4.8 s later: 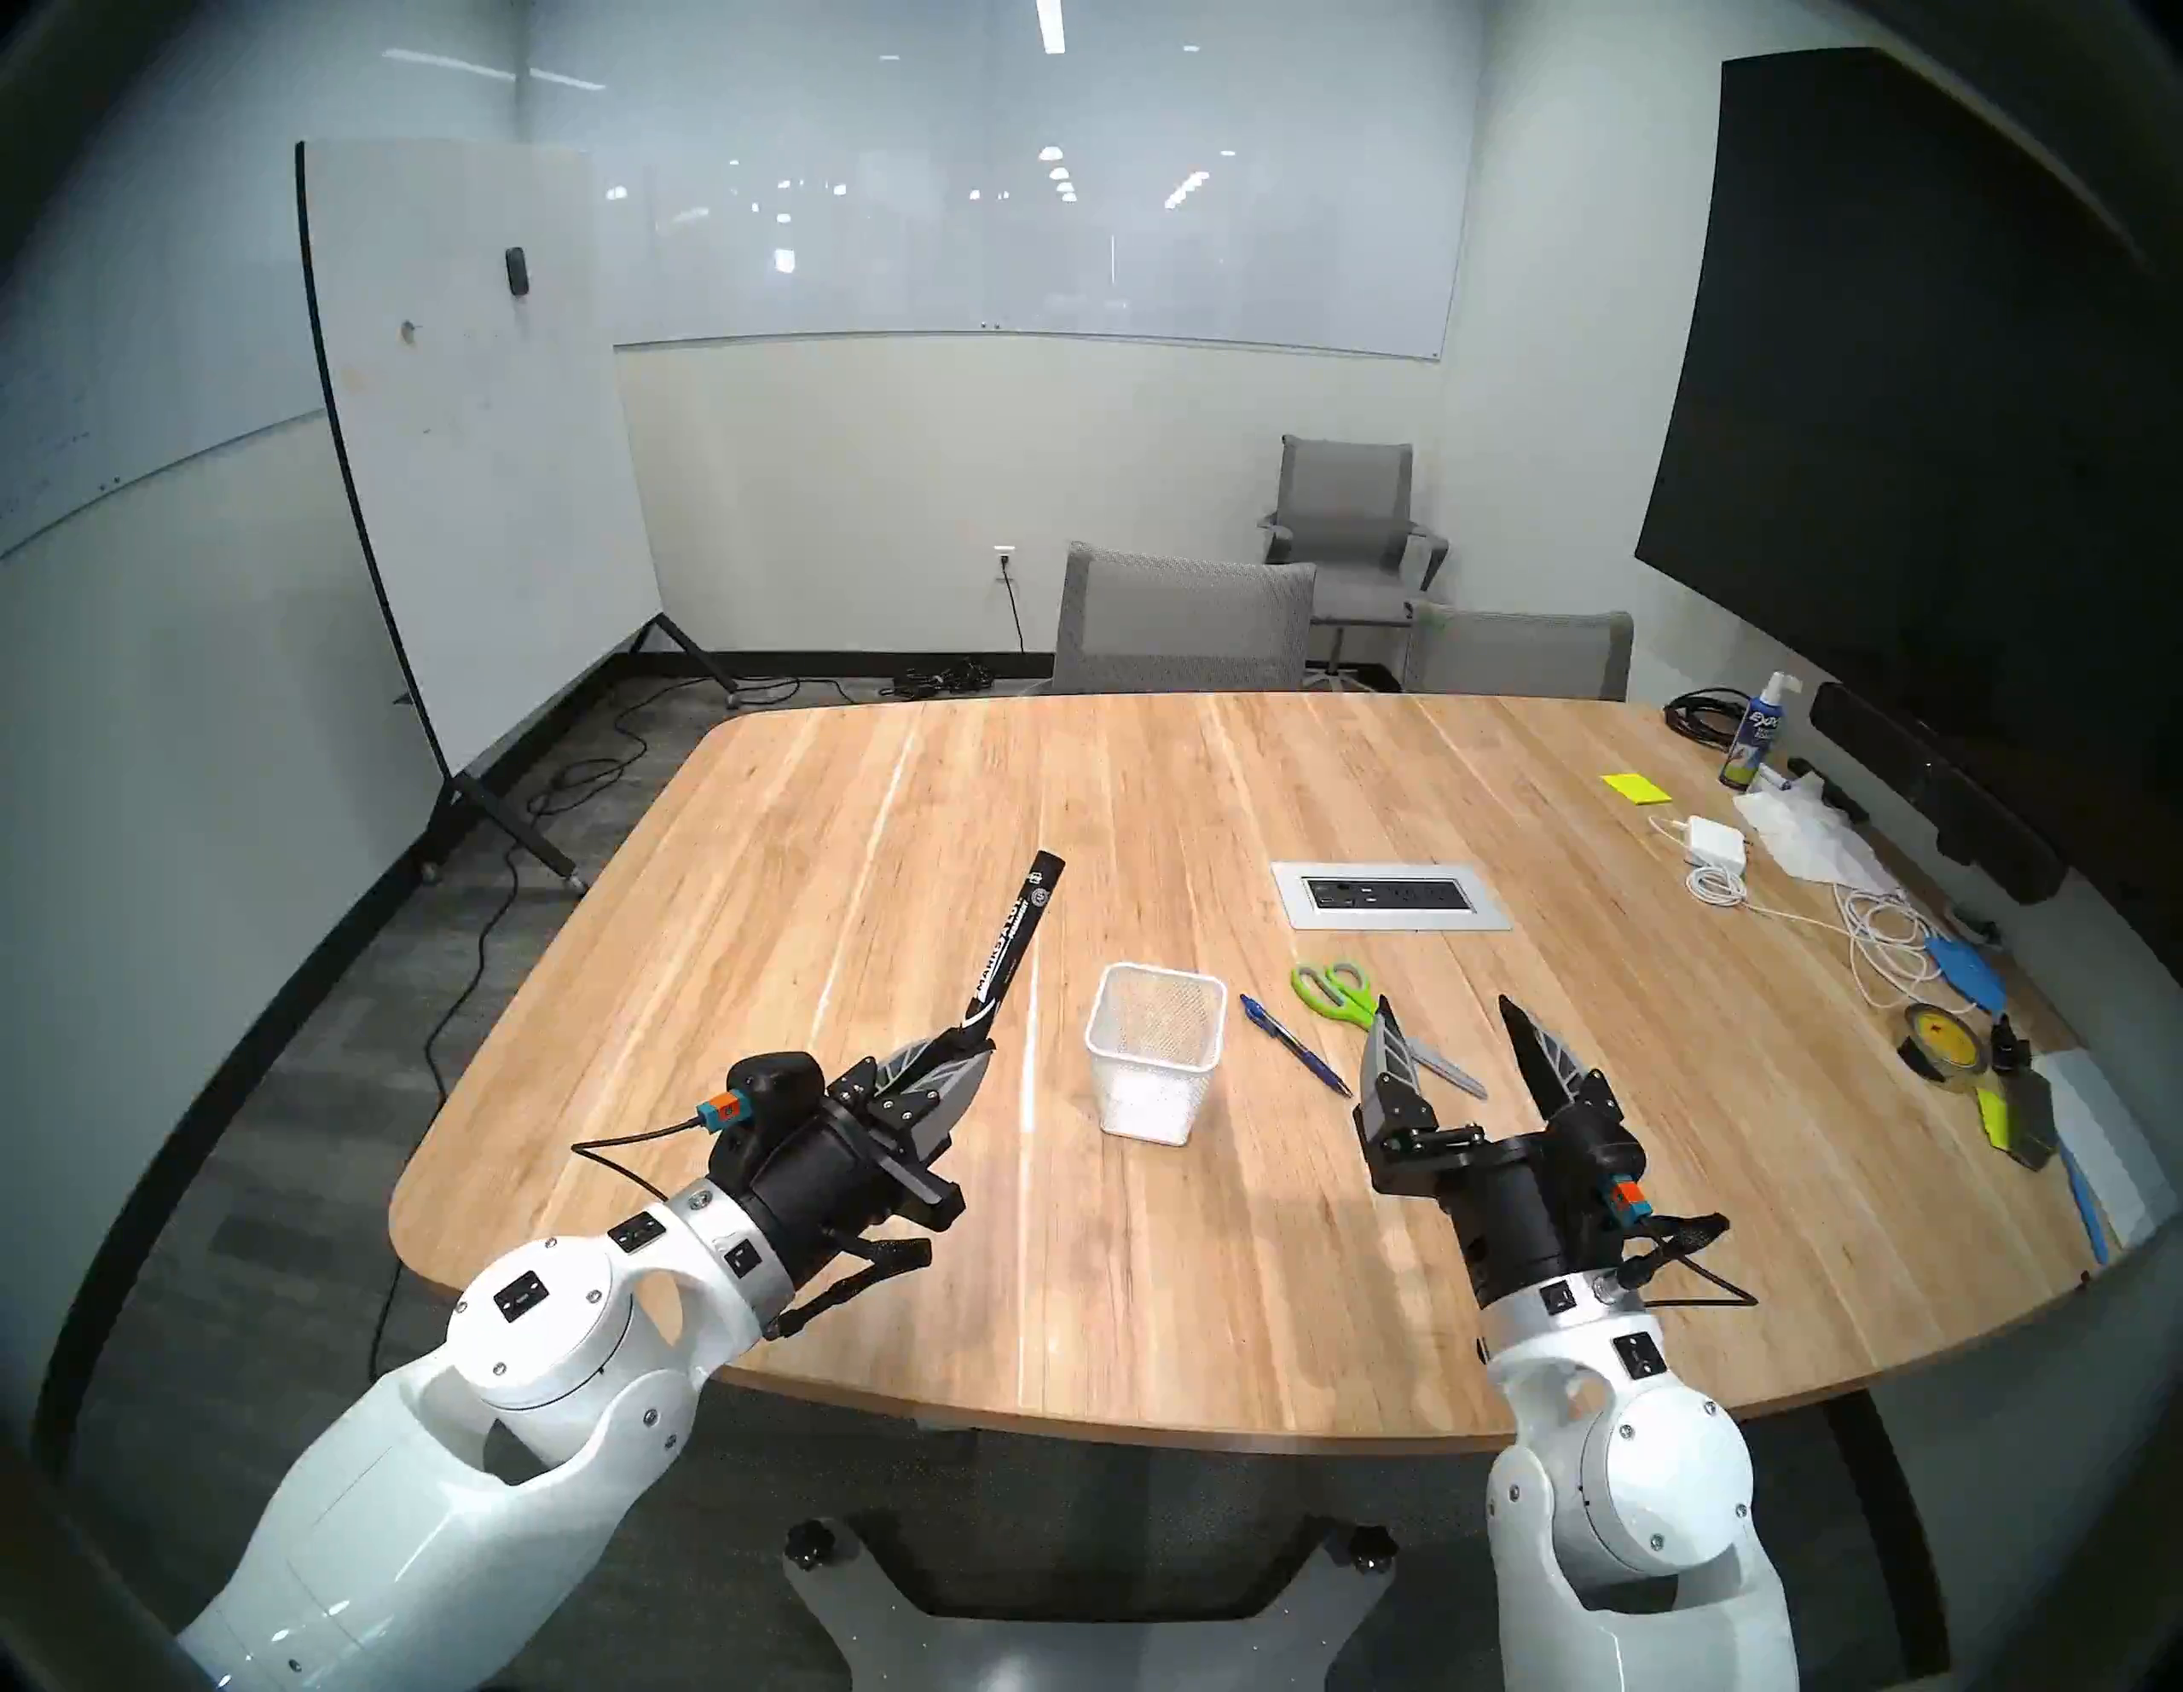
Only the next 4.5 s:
black marker: (1003, 955) (1005, 943) (1010, 942) (1032, 954) (1064, 969) (1098, 969) (1113, 954) (1125, 951) (1135, 956) (1143, 963)
robot's left gripper: (969, 1033)/(986, 1040) (977, 1023)/(994, 1029) (979, 1017)/(997, 1024) (989, 1034)/(1007, 1041) (1028, 1050)/(1046, 1057) (1064, 1048)/(1082, 1056) (1077, 1029)/(1095, 1036) (1098, 1028)/(1116, 1035) stops
robot's right gripper: (1496, 1008)/(1381, 1007) (1496, 1008)/(1381, 1007) (1490, 1001)/(1372, 1010) (1484, 985)/(1364, 1010) (1463, 975)/(1349, 1010) (1449, 966)/(1339, 1010) (1445, 962)/(1337, 1008) (1435, 974)/(1332, 1015) (1425, 974)/(1323, 1022) (1555, 993)/(1448, 1045)

